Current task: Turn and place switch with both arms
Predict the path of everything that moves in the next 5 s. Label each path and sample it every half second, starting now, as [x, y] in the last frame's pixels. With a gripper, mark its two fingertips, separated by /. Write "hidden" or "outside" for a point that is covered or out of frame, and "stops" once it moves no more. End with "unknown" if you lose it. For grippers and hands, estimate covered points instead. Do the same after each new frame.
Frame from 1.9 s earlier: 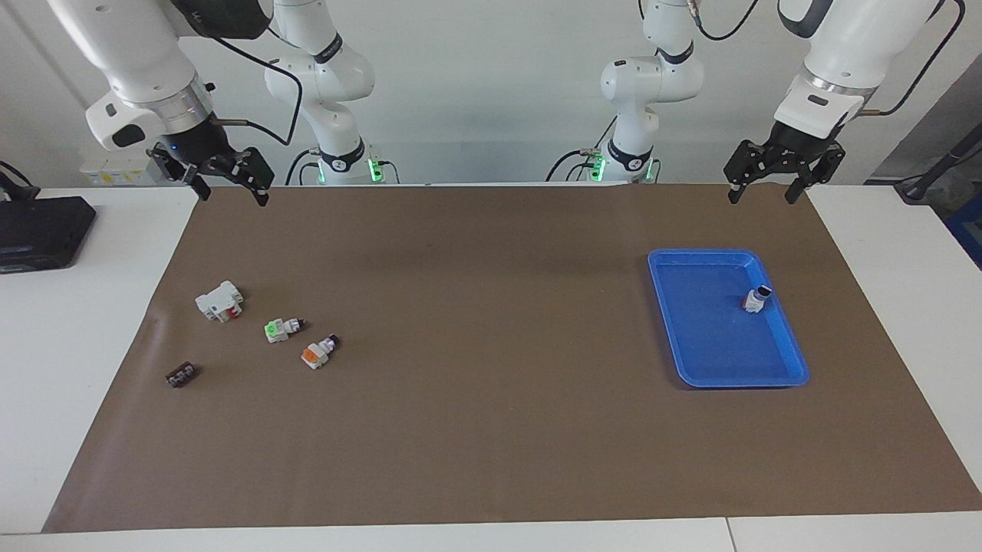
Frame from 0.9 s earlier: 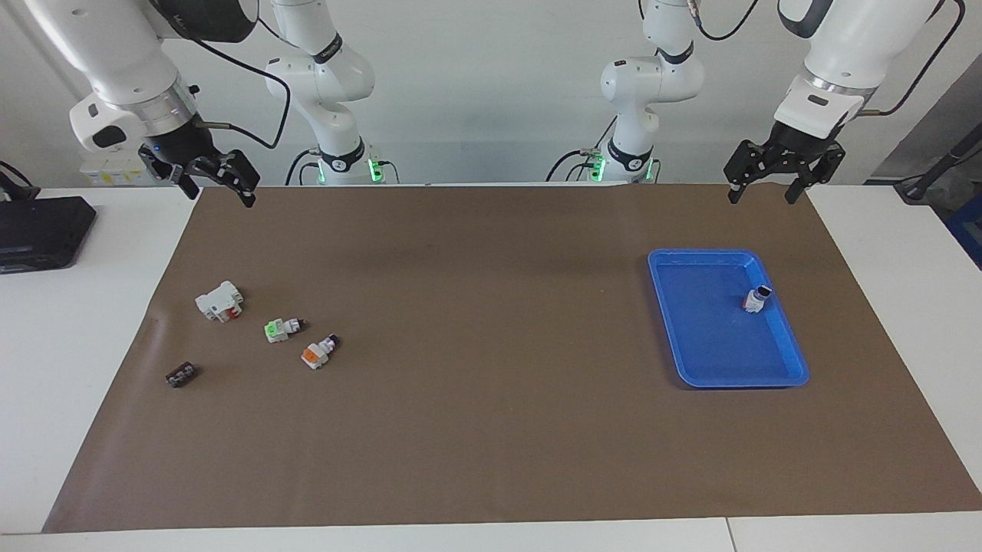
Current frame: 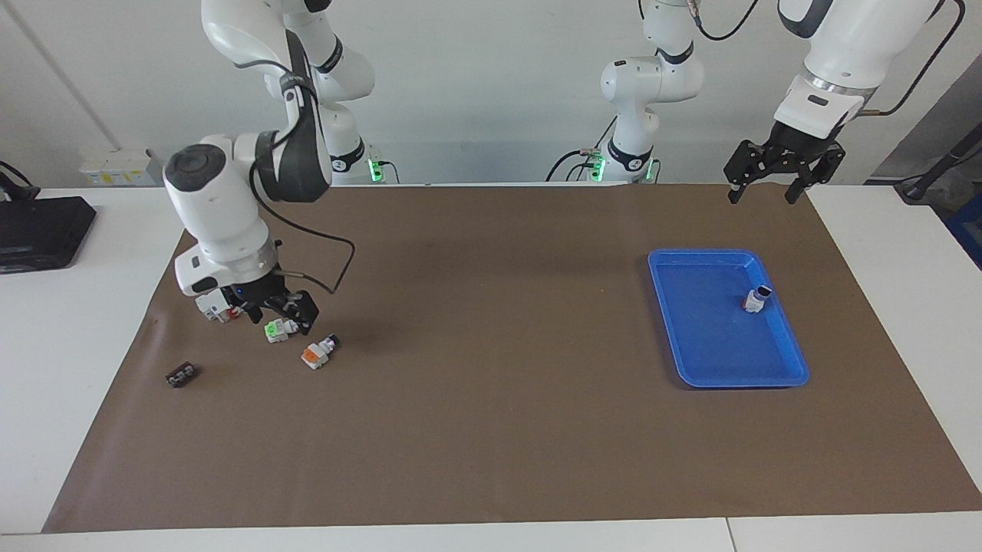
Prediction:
white and orange switch with black knob: [319, 353] [319, 353] [319, 353] [320, 355] [334, 351] [359, 342] [428, 298] [508, 238] [537, 213] [551, 209] [551, 209]
robot's left gripper: [736, 199]/[789, 199] [736, 199]/[789, 199] [736, 199]/[789, 199] [736, 199]/[789, 199] [736, 199]/[789, 199] [736, 199]/[789, 199] [736, 199]/[789, 199] [723, 198]/[777, 199] [655, 183]/[698, 197] [594, 184]/[617, 196] [583, 187]/[590, 188]
robot's right gripper: [262, 321]/[307, 332] [295, 349]/[335, 362] [301, 357]/[337, 371] [305, 358]/[336, 371] [320, 358]/[335, 366] [353, 348]/[362, 360] [443, 301]/[448, 317] [514, 227]/[517, 245] [547, 206]/[548, 226] stops

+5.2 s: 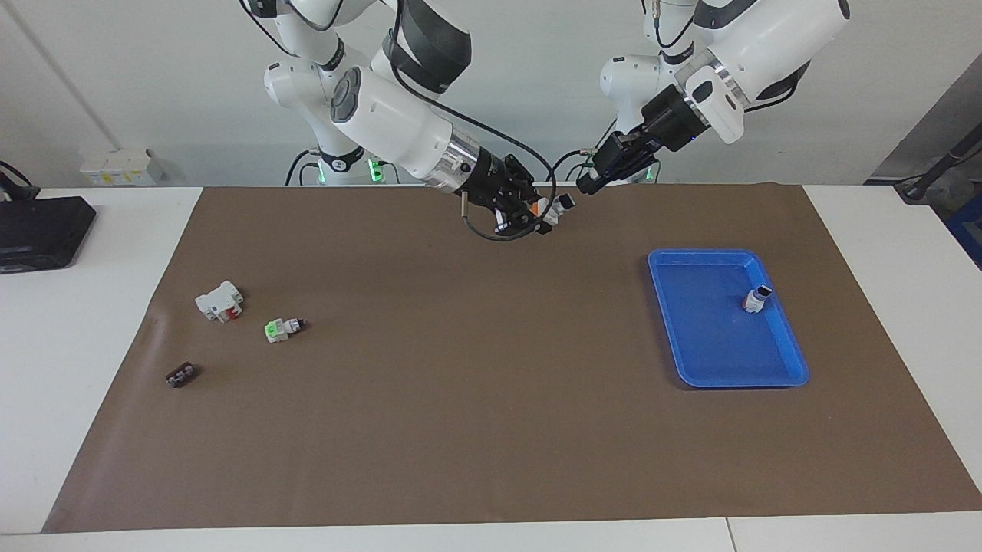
white and orange switch with black knob: [551, 209] [551, 209] [551, 209] [548, 212] [548, 213] [548, 213] [550, 213] [551, 214] [555, 217] [558, 218] [591, 230]
robot's left gripper: [582, 188]/[588, 190] [569, 198]/[577, 198] [561, 198]/[567, 199] [563, 202]/[566, 202] [563, 202]/[566, 202] [563, 204]/[565, 202] [566, 206]/[565, 203] [568, 209]/[565, 205] [574, 212]/[570, 208] [580, 215]/[575, 212] [597, 224]/[592, 221]

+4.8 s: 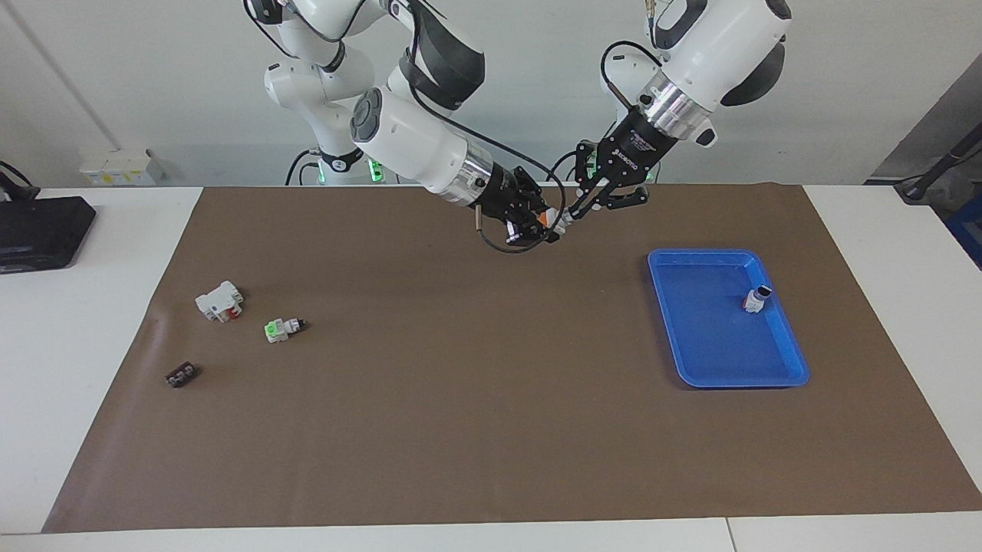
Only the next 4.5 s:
white and orange switch with black knob: [560, 219] [624, 241] [688, 262] [726, 288] [732, 306] stops
robot's left gripper: [580, 215]/[575, 212] [625, 240]/[620, 238] [701, 251]/[696, 248] [740, 278]/[737, 275] [748, 291]/[739, 282] [741, 297]/[727, 274] [702, 268]/[718, 252] [743, 233]/[775, 227] [738, 193]/[794, 190] [732, 196]/[789, 197]
robot's right gripper: [555, 218]/[556, 237] [539, 187]/[540, 228] [474, 181]/[497, 208] [365, 215]/[406, 230] [265, 227]/[314, 238] [248, 219]/[299, 229] [206, 218]/[258, 225] [207, 214]/[260, 220] stops

